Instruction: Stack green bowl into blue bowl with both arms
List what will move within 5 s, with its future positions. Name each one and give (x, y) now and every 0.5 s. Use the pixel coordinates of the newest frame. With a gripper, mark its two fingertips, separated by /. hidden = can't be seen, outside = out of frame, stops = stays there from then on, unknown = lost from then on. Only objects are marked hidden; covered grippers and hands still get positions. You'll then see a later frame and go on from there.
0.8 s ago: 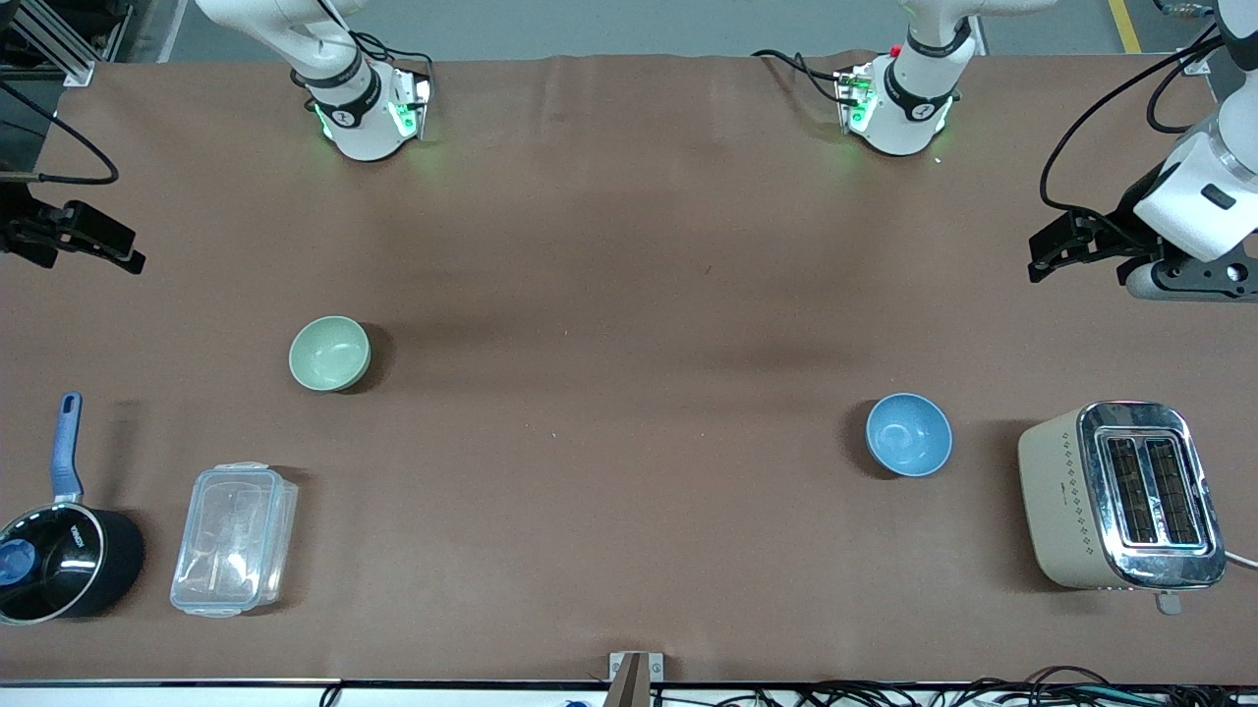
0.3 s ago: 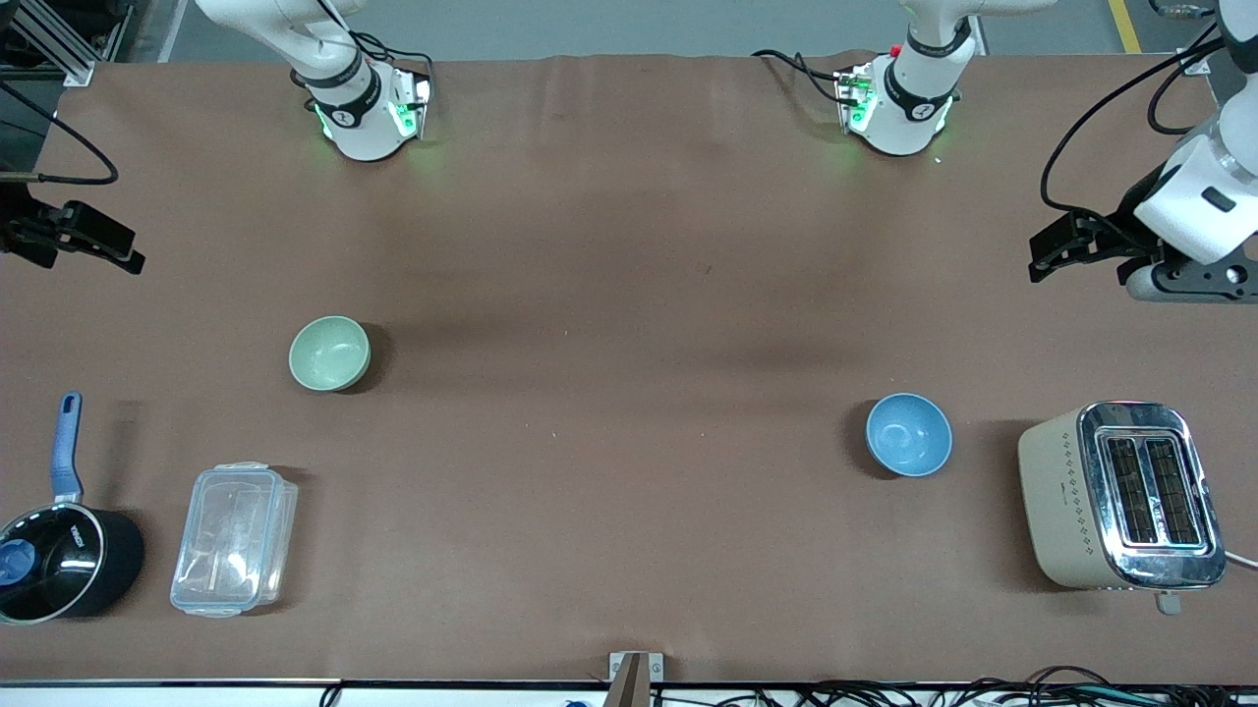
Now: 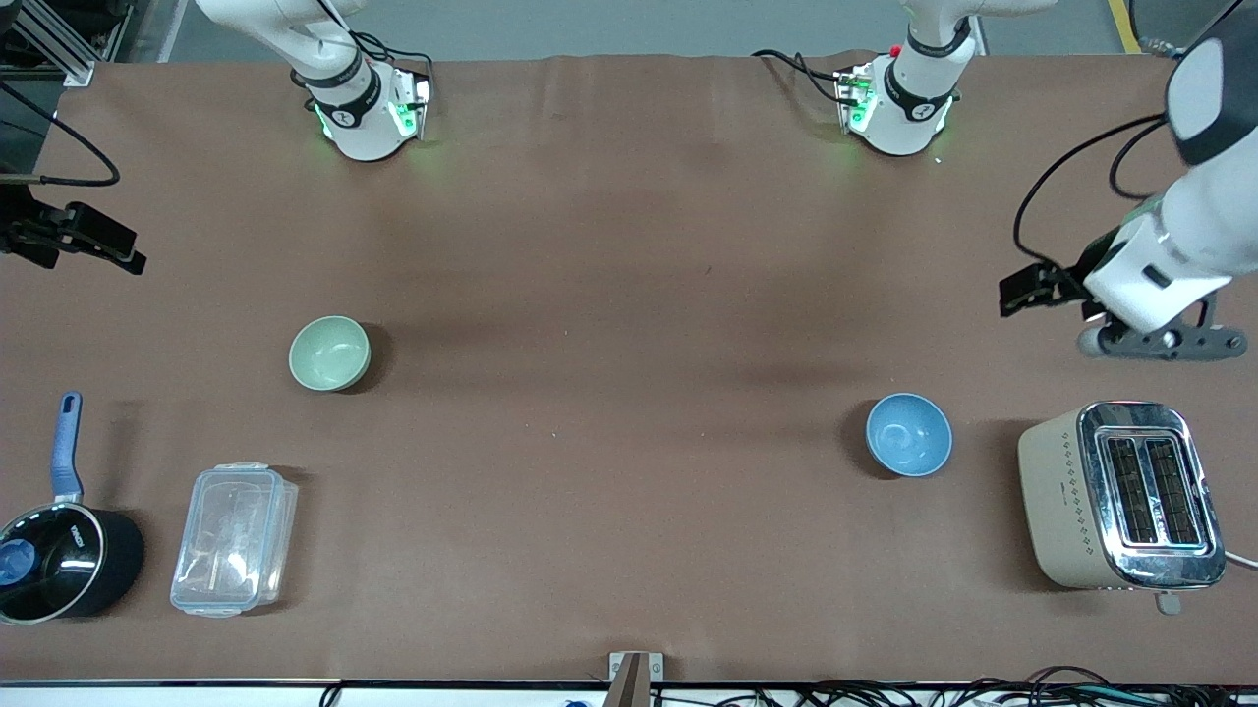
green bowl: (328, 353) (328, 353) (328, 353) (328, 353) (328, 353) (334, 345) (343, 335) (358, 334) (413, 331) (535, 332) (600, 346)
blue bowl: (908, 434) (908, 434) (908, 434) (911, 434) (890, 435) (791, 413) (654, 376) (603, 366) stops
robot's left gripper: (1002, 314)/(1078, 317) (931, 393)/(992, 392) (910, 420)/(961, 415) (935, 432)/(967, 428) (946, 438)/(949, 437) (831, 415)/(835, 415) (674, 367)/(677, 367) (630, 360)/(634, 360) (616, 371)/(648, 367) (740, 429)/(802, 416) (909, 389)/(979, 370)
robot's right gripper: (60, 262)/(141, 268) (127, 308)/(198, 313) (224, 359)/(280, 355) (262, 351)/(313, 345) (287, 342)/(334, 335) (302, 343)/(324, 339) (305, 345)/(310, 344) (303, 342)/(306, 341) (380, 334)/(384, 334) (500, 331)/(503, 331) (562, 346)/(565, 346)

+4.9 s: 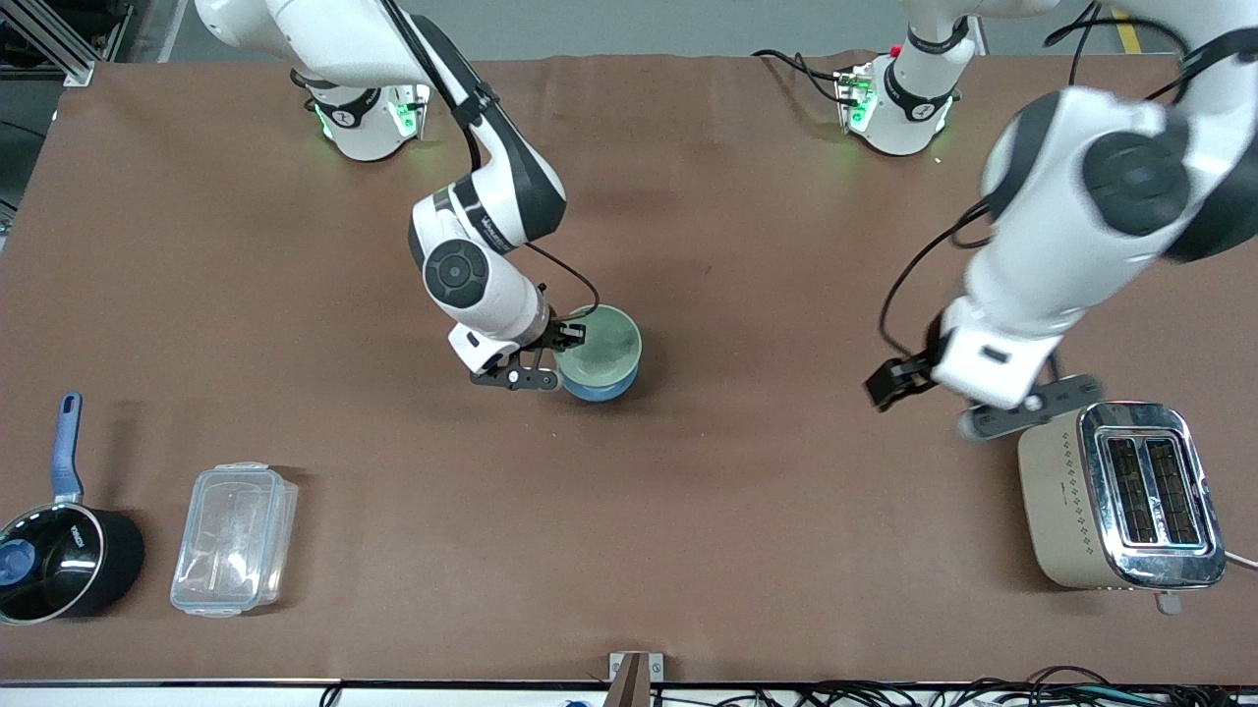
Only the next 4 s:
robot's left gripper: (884, 402)/(953, 381) (1029, 326)/(1108, 321) (1040, 286)/(1121, 280) (1043, 285)/(1124, 279) (1016, 268)/(1099, 267) (1029, 241)/(1111, 236) (1031, 239)/(1113, 234) (1056, 226)/(1139, 219) (1056, 227)/(1139, 220)
robot's right gripper: (559, 345)/(563, 346) (566, 344)/(568, 344) (561, 348)/(564, 349) (559, 353)/(563, 353) (544, 352)/(575, 355) (439, 358)/(501, 363) (225, 333)/(293, 346) (39, 259)/(103, 287) outside/(46, 272)

